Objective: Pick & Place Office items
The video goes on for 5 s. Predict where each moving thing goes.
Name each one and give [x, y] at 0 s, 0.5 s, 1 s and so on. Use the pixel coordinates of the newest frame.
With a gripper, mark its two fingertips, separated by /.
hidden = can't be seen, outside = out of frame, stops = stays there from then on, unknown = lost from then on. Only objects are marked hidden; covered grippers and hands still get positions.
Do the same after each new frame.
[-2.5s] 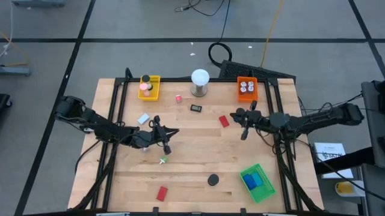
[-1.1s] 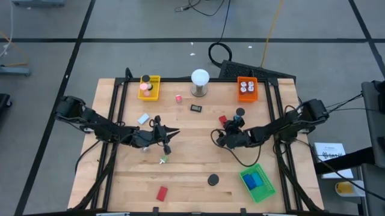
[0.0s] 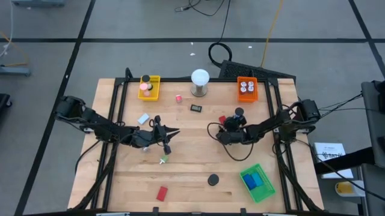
red eraser: [224, 121] [219, 128] [211, 141] [205, 148] [202, 154] [202, 155] [200, 157] [202, 149] [199, 147] [199, 147] hidden
robot's left gripper: [180, 129]/[180, 131] [180, 129]/[180, 131] [180, 129]/[181, 131] [183, 142]/[183, 145] [195, 146]/[195, 155] [200, 151]/[199, 158] [199, 156]/[199, 159] [198, 148]/[199, 150] [195, 143]/[197, 147] [191, 140]/[192, 145] [182, 135]/[182, 135]
robot's right gripper: [219, 126]/[226, 121] [218, 129]/[222, 126] [211, 147]/[213, 142] [204, 151]/[205, 146] [202, 157]/[202, 152] [202, 159]/[201, 153] [202, 160]/[201, 154] [208, 143]/[210, 133] [210, 143]/[212, 134] [209, 139]/[212, 130] [201, 149]/[204, 138]

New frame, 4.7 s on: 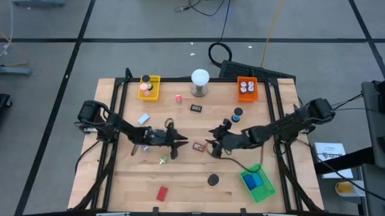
robot's left gripper: [188, 139]/[189, 142] [181, 134]/[182, 135] [181, 134]/[182, 136] [181, 134]/[182, 136] [181, 134]/[182, 136] [182, 139]/[182, 141] stops
robot's right gripper: [206, 139]/[209, 131] [199, 148]/[203, 137] [197, 150]/[201, 139] [197, 151]/[200, 141] [198, 148]/[199, 143] [199, 149]/[200, 144] [209, 153]/[210, 148] [209, 156]/[211, 146] [210, 157]/[211, 149] [217, 152]/[219, 146] [243, 160]/[246, 155]

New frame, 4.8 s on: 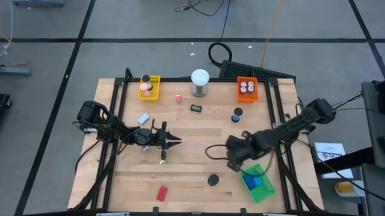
robot's right gripper: [232, 155]/[235, 151] [252, 169]/[256, 165] [254, 175]/[259, 172] [255, 177]/[259, 174] [254, 178]/[260, 173] [256, 183]/[258, 179] [264, 185]/[264, 185] [260, 185]/[260, 185] [257, 184]/[257, 184] [234, 168]/[234, 168] [224, 152]/[224, 152]

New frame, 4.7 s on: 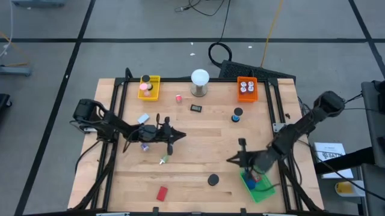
robot's left gripper: [186, 134]/[186, 135] [179, 143]/[179, 144] [181, 141]/[182, 145] [179, 114]/[180, 115] [172, 96]/[178, 100] [171, 88]/[178, 94] [173, 96]/[179, 104] [174, 96]/[180, 102] [175, 93]/[183, 99] [173, 93]/[182, 97] [174, 96]/[182, 100]
robot's right gripper: [227, 161]/[227, 161] [226, 142]/[226, 142] [228, 135]/[228, 135] [227, 125]/[227, 125] [228, 109]/[228, 109] [231, 99]/[231, 99] [225, 101]/[225, 101] stops

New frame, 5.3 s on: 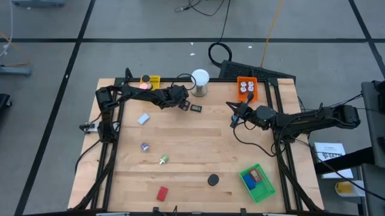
small pink stamp: hidden hidden [186, 109] [194, 126] [193, 130] [193, 134] [193, 137] hidden hidden hidden hidden
robot's left gripper: [174, 97]/[182, 101] [175, 98]/[178, 101] [190, 108]/[191, 112] [196, 127]/[195, 132] [196, 135]/[194, 140] [196, 135]/[194, 140] [196, 136]/[194, 140] [196, 128]/[194, 136] [189, 125]/[189, 130] [188, 126]/[188, 129] [189, 131]/[188, 133]
robot's right gripper: [226, 102]/[226, 102] [226, 102]/[226, 102] [224, 105]/[224, 105] [211, 128]/[211, 121] [202, 139]/[199, 130] [196, 140]/[193, 134] [193, 140]/[191, 136] [198, 137]/[195, 133] [217, 136]/[216, 131] [225, 139]/[226, 132] [222, 134]/[226, 125]

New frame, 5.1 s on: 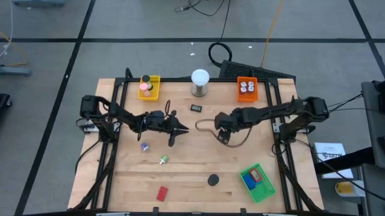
robot's right gripper: [222, 134]/[227, 125] [221, 135]/[227, 128] [221, 135]/[224, 131] [221, 135]/[223, 131] [234, 117]/[237, 112] [250, 94]/[255, 93] [246, 94]/[250, 93] [249, 93]/[253, 92] [248, 95]/[253, 94] [247, 94]/[252, 93] [247, 92]/[253, 91]

